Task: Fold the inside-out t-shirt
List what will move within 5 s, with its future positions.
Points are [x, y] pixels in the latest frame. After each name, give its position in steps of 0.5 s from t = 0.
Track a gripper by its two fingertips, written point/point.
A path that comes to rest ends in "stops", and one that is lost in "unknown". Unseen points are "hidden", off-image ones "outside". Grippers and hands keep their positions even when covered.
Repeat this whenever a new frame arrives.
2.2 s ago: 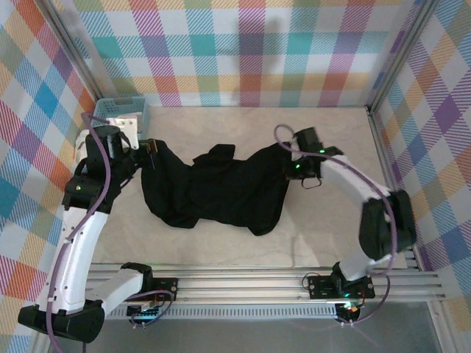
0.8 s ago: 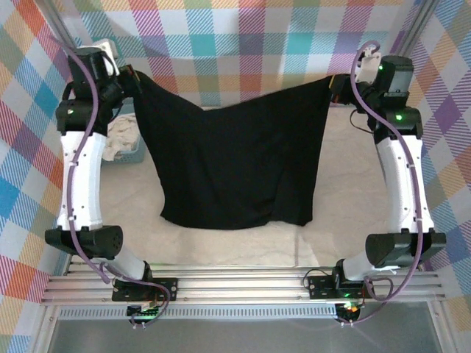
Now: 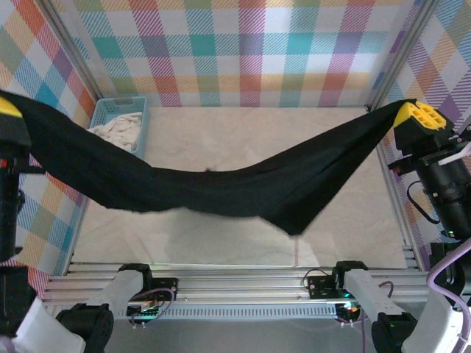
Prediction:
robot's left gripper: outside [117, 24]/[117, 24] [159, 73]/[172, 69] [222, 148]/[236, 150] [246, 196]/[257, 205] [250, 202]/[250, 202] [252, 204]/[253, 204] [253, 204]/[253, 204] [237, 195]/[237, 195] [233, 194]/[233, 194] [232, 194]/[232, 194]
robot's right gripper: [406, 100]/[407, 100] [359, 52]/[360, 52] [309, 76]/[319, 77] [283, 160]/[295, 160] [286, 198]/[298, 199] [290, 173]/[296, 174] [272, 194]/[286, 193] [275, 191]/[279, 191] [320, 163]/[320, 163] [290, 150]/[290, 150] [286, 147]/[286, 147]

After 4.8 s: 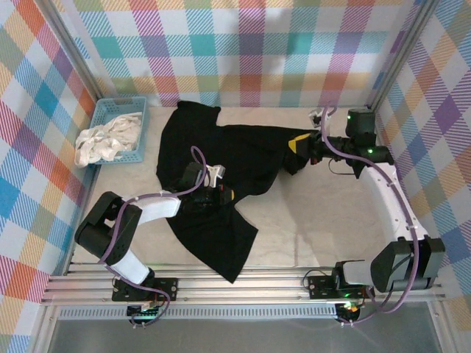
robot's left gripper: [232, 194]/[232, 194] [230, 194]/[230, 194] [229, 195]/[229, 195] [229, 195]/[229, 195] [229, 195]/[229, 195] [229, 196]/[229, 196] [230, 196]/[230, 196] [219, 183]/[230, 183] [224, 245]/[236, 256] [225, 256]/[237, 273] [230, 261]/[236, 269]
robot's right gripper: [290, 144]/[290, 144] [282, 162]/[282, 162] [283, 171]/[286, 172] [279, 182]/[290, 184] [277, 187]/[285, 189] [276, 183]/[281, 185] [289, 174]/[290, 174] [300, 150]/[300, 150] [294, 153]/[294, 153] stops

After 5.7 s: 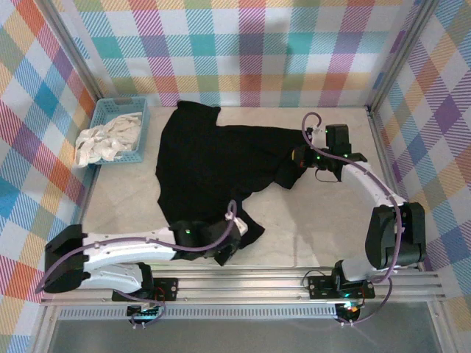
black t-shirt: [219, 174] [217, 163] [232, 132] [217, 134] [203, 135] [198, 141] [229, 163] [223, 177] [220, 179] stops
robot's left gripper: [230, 244]/[230, 244] [206, 193]/[206, 193] [112, 111]/[112, 111] [96, 58]/[96, 58] [102, 57]/[102, 57] outside [124, 25]/[124, 25] [164, 78]/[182, 75] [182, 123]/[200, 117] [192, 170]/[210, 163] [189, 177]/[207, 171]
robot's right gripper: [294, 155]/[294, 155] [299, 149]/[299, 149] [353, 96]/[354, 96] [351, 80]/[352, 80] [352, 80]/[352, 80] [390, 99]/[391, 99] [344, 64]/[344, 64] [308, 89]/[317, 89] [304, 145]/[317, 146] [319, 202]/[333, 210] [320, 207]/[325, 210]

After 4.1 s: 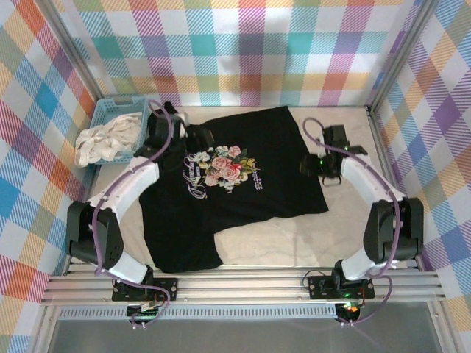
black t-shirt: [220, 179] [220, 179] [219, 179] [229, 163] [236, 157] stops
robot's left gripper: [190, 143]/[207, 137] [191, 169]/[209, 163] [188, 180]/[207, 174] [204, 162]/[222, 157] [202, 168]/[223, 166] [197, 216]/[220, 223] [205, 220]/[223, 232] [205, 222]/[225, 233] [211, 233]/[216, 237] [217, 214]/[217, 214] [208, 191]/[215, 190]
robot's right gripper: [306, 168]/[320, 170] [318, 208]/[331, 215] [322, 203]/[323, 203] [342, 174]/[342, 175] [342, 172]/[342, 173] [337, 167]/[338, 168] [336, 167]/[336, 168] stops

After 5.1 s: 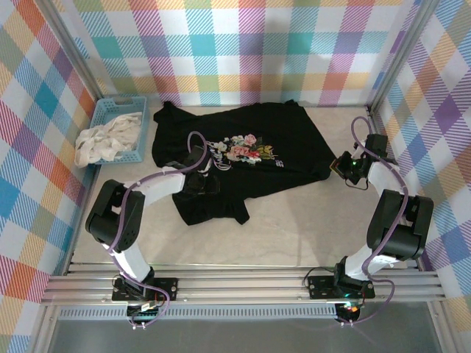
black t-shirt: [236, 154] [236, 154] [236, 154] [236, 154] [236, 152] [249, 163] [261, 175] [239, 140] [218, 169] [237, 183] [231, 183]
robot's left gripper: [206, 189]/[215, 188] [202, 208]/[216, 208] [208, 214]/[217, 214] [212, 213]/[215, 212] [197, 185]/[197, 185] [133, 133]/[133, 133] [107, 75]/[107, 75] [105, 64]/[105, 64] [3, 93]/[3, 93] [88, 11]/[88, 11] [174, 75]/[185, 73]
robot's right gripper: [332, 167]/[332, 167] [330, 168]/[331, 168] [330, 168]/[330, 168] [330, 168]/[330, 168] [335, 160]/[335, 161] [365, 130]/[365, 130] [390, 104]/[391, 104] [385, 94]/[386, 94] [422, 119]/[424, 119] [403, 80]/[403, 80] [324, 82]/[333, 84]

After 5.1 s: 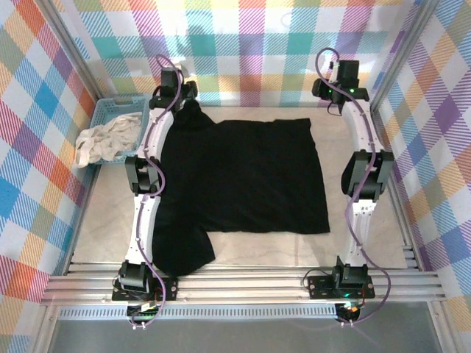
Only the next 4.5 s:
black t-shirt: [227, 182] [222, 179] [222, 179] [224, 179] [239, 178] stops
robot's left gripper: [177, 87]/[190, 84] [168, 109]/[184, 102] [168, 138]/[182, 131] [164, 148]/[179, 139] [165, 154]/[180, 145] [169, 171]/[185, 162] [177, 189]/[194, 180] [181, 188]/[198, 181] [180, 191]/[197, 183] [170, 225]/[187, 217]
robot's right gripper: [317, 86]/[328, 88] [285, 129]/[296, 131] [287, 130]/[296, 135] [301, 134]/[308, 139] [327, 134]/[331, 138] [309, 144]/[319, 150] [330, 199]/[341, 206] [338, 220]/[349, 228] [337, 223]/[340, 225] [335, 200]/[336, 200]

